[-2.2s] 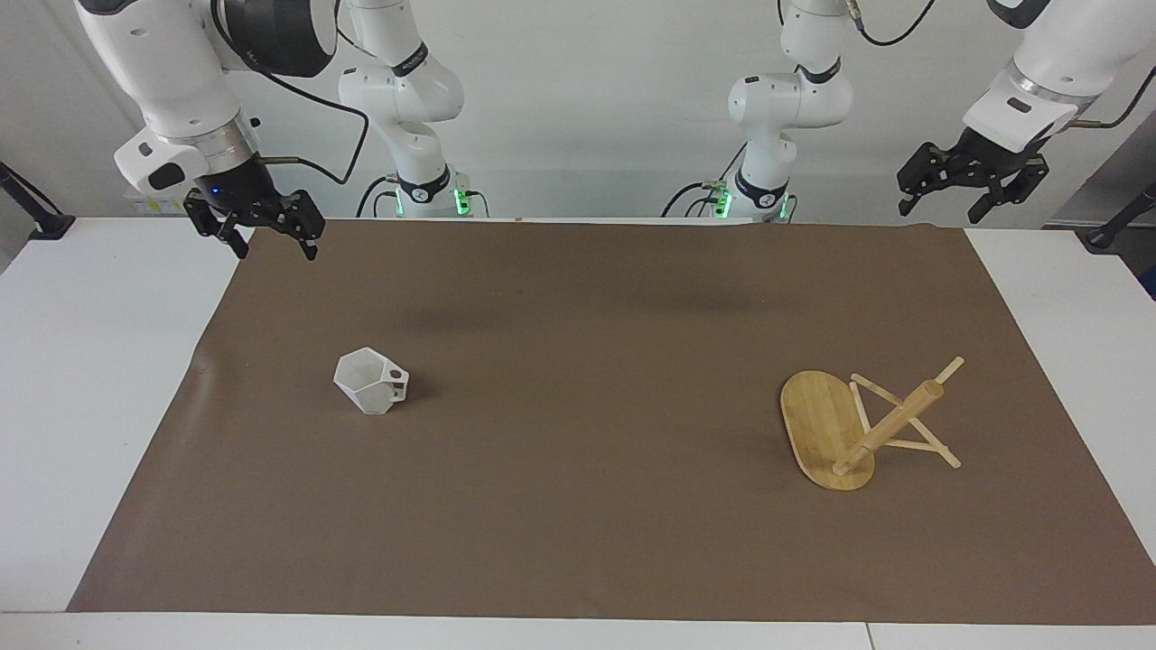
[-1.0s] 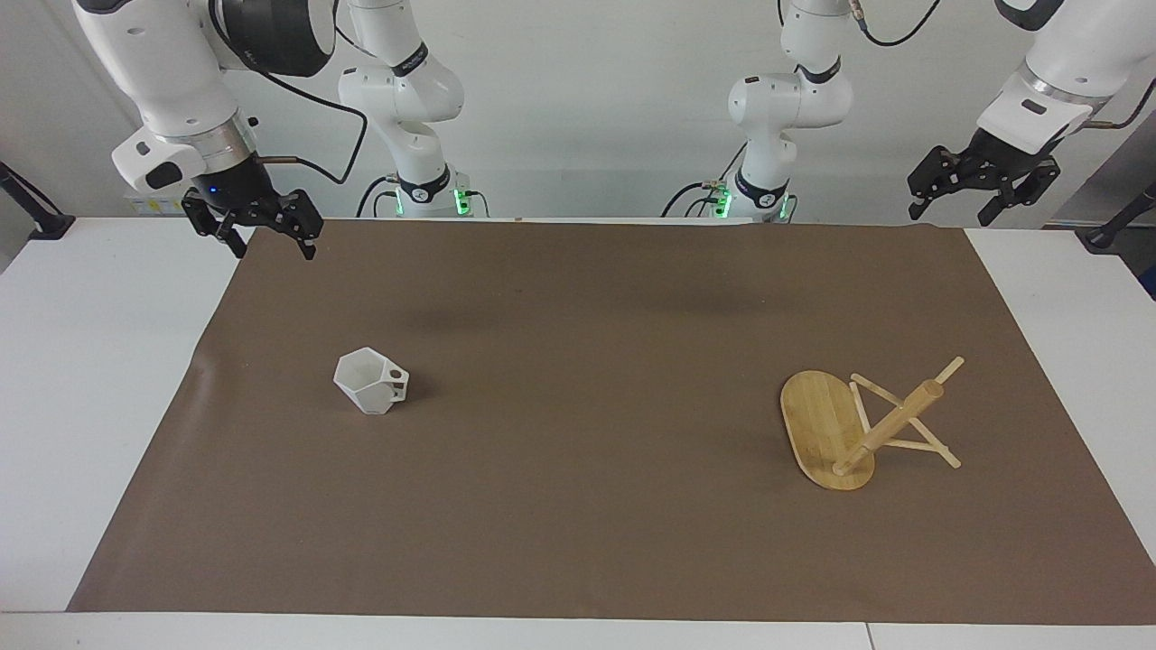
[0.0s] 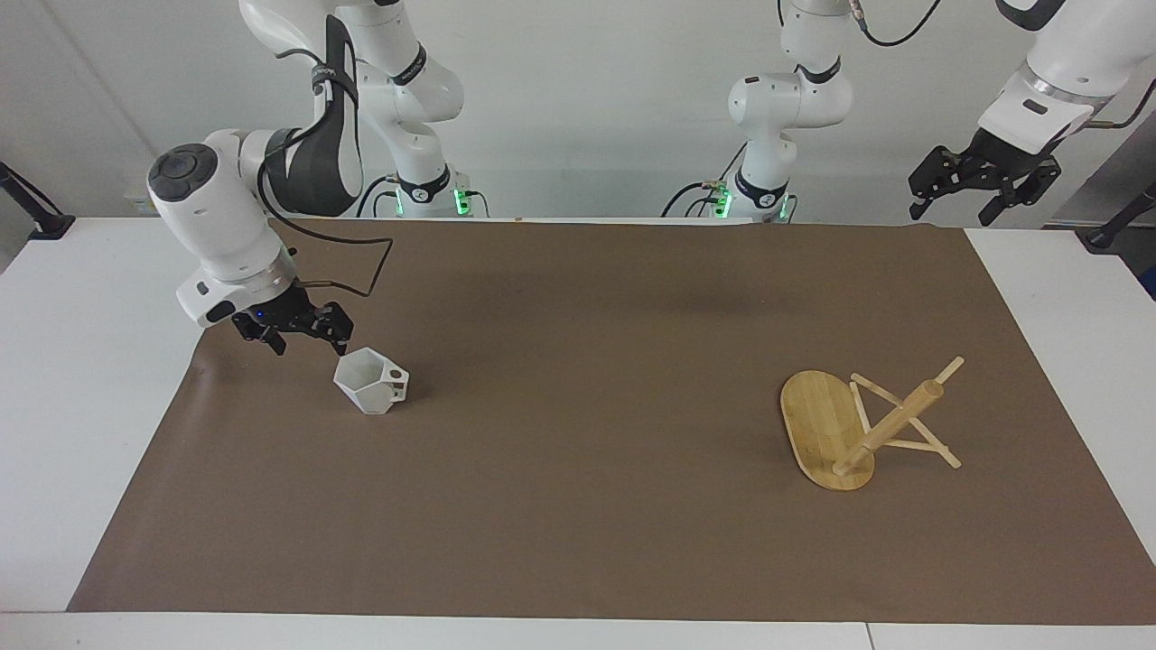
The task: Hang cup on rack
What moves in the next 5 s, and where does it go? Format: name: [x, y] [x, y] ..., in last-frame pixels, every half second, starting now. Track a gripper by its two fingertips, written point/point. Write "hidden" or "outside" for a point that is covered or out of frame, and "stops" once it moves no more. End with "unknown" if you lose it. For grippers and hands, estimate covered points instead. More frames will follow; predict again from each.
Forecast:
white hexagonal cup: [370, 381] [370, 381] [370, 381] [370, 381] [367, 381] [368, 383] [425, 323] [495, 249] [600, 200] [651, 186] [702, 190]
robot's left gripper: [919, 213]/[984, 217] [919, 213]/[984, 217] [919, 213]/[984, 217] [919, 213]/[984, 217] [919, 213]/[984, 217] [919, 213]/[984, 217] [919, 213]/[984, 217] [919, 211]/[984, 215] [902, 216]/[966, 230] [906, 219]/[967, 251] [861, 222]/[913, 265]
robot's right gripper: [283, 349]/[340, 349] [299, 375]/[353, 375] [306, 377]/[358, 378] [326, 381]/[348, 381] [337, 382]/[339, 382] [346, 378]/[348, 378] [386, 313]/[389, 313] [457, 255]/[459, 255] [563, 212]/[565, 211] [621, 201]/[623, 200] [670, 210]/[671, 209]

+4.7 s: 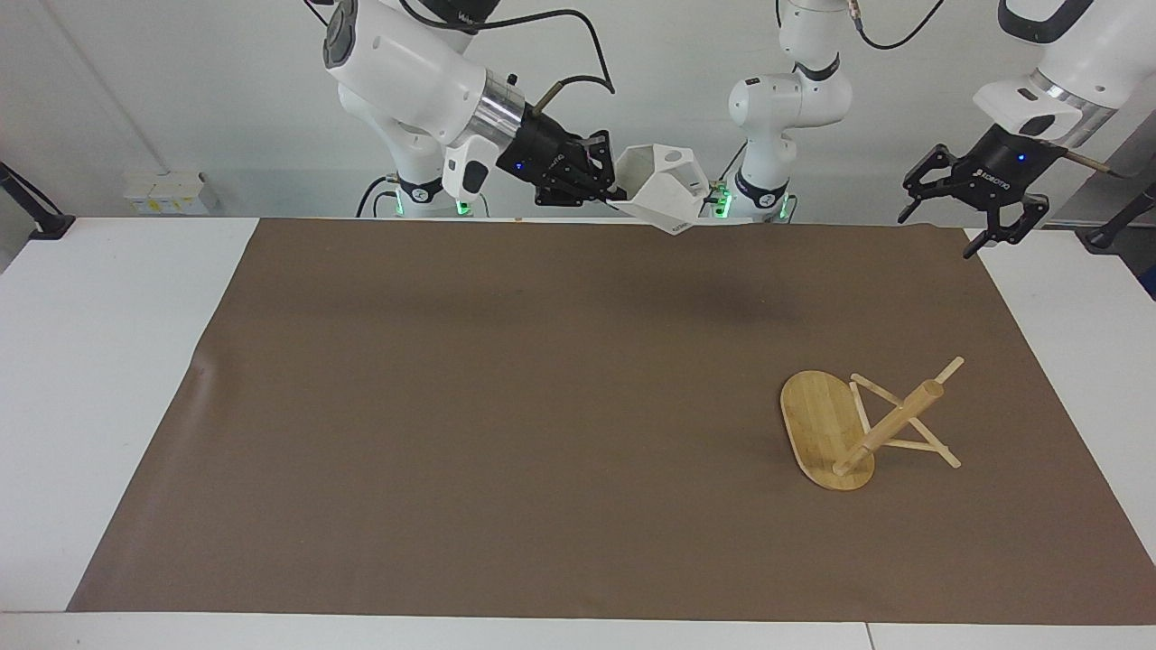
white hexagonal cup: [661, 188] [726, 191] [730, 188] [731, 188] [732, 188] [732, 188] [732, 188] [732, 188] [735, 188] [740, 209] [742, 241]
robot's left gripper: [897, 222]/[955, 259] [828, 222]/[874, 269] [777, 217]/[806, 269] [753, 191]/[774, 245] [723, 184]/[741, 240] [722, 180]/[740, 236] [721, 188]/[734, 230] [722, 189]/[735, 230] [725, 190]/[738, 231] [731, 209]/[749, 250] [740, 235]/[764, 273]
robot's right gripper: [636, 209]/[638, 208] [685, 204]/[687, 203] [694, 199]/[696, 198] [694, 200]/[696, 199] [694, 200]/[696, 199] [694, 200]/[696, 200] [694, 200]/[696, 199] [694, 200]/[697, 198] [672, 205]/[713, 184] [656, 218]/[705, 187] [568, 274]/[623, 238]

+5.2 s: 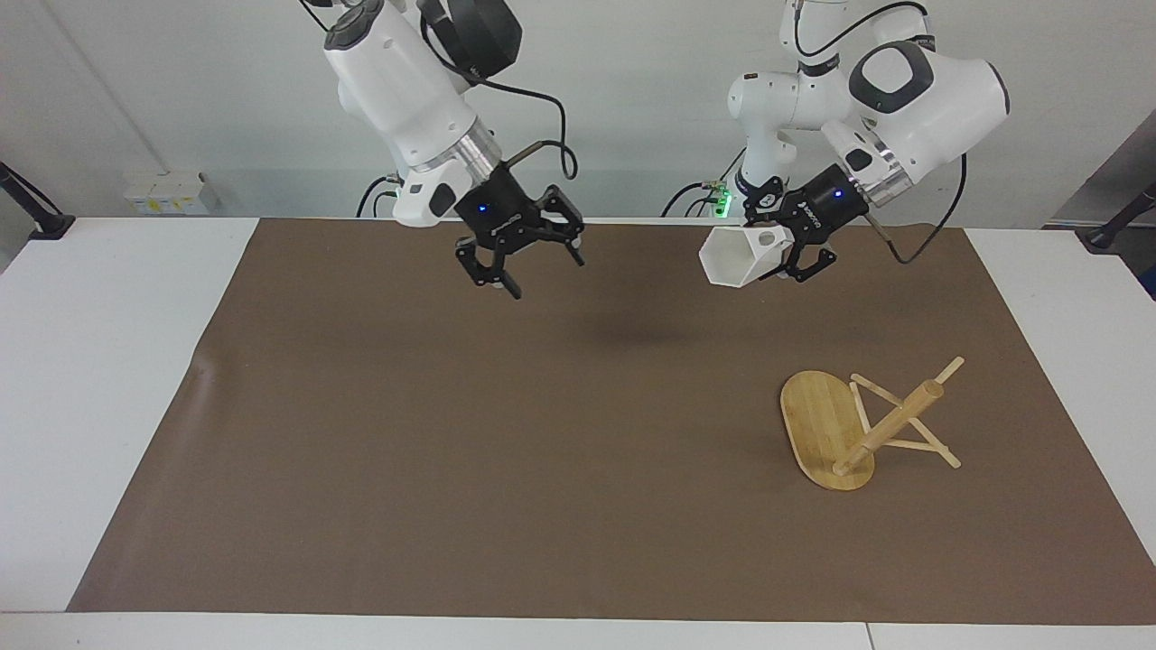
white hexagonal cup: [742, 255] [739, 265] [765, 318] [786, 356] [801, 371] [817, 381] [824, 392] [838, 397] [849, 401] [858, 403] [859, 407]
robot's left gripper: [732, 244]/[759, 280] [733, 274]/[770, 298] [755, 306]/[797, 324] [762, 344]/[806, 360] [785, 361]/[829, 374] [778, 365]/[820, 375] [789, 376]/[831, 384] [801, 383]/[841, 389] [810, 386]/[848, 389] stops
robot's right gripper: [521, 294]/[578, 263] [369, 295]/[428, 280] [237, 268]/[304, 271] [207, 267]/[276, 270] [213, 264]/[280, 267] [225, 256]/[291, 258] [232, 245]/[297, 247] [229, 234]/[296, 235] stops

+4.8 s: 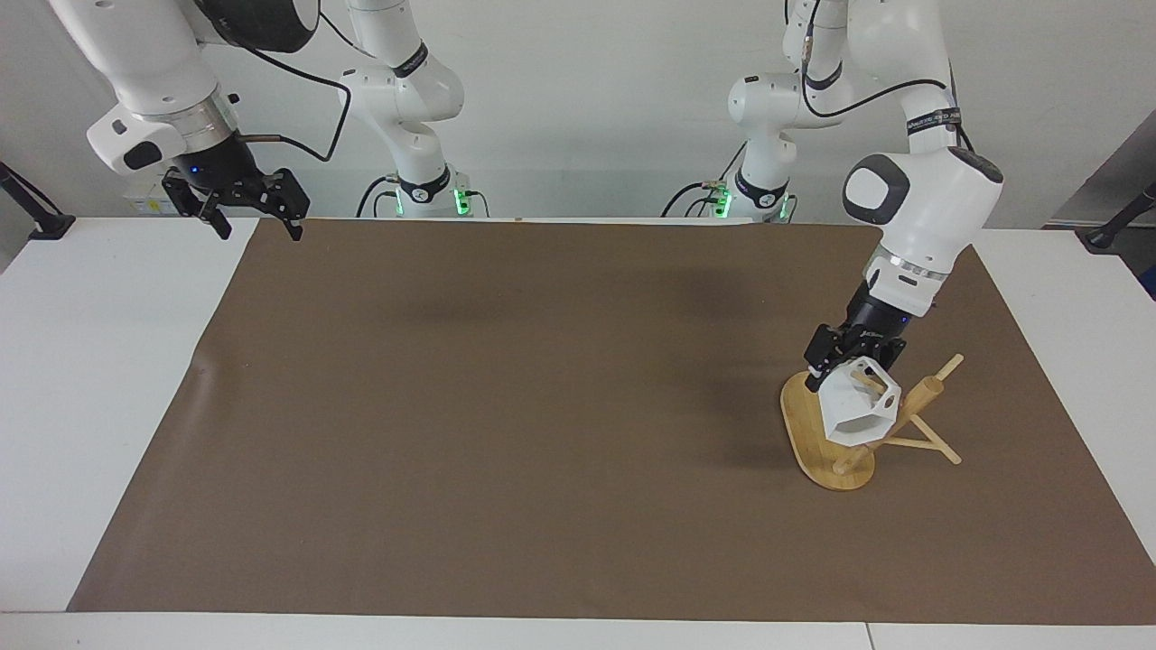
robot's left gripper: [815, 389]/[849, 390] [808, 385]/[852, 386] [818, 356]/[871, 360] [829, 308]/[885, 311] [843, 293]/[901, 295] [859, 271]/[922, 274] [863, 276]/[927, 280] [873, 275]/[937, 278] [845, 273]/[908, 278] [873, 269]/[937, 271] [876, 266]/[941, 268]

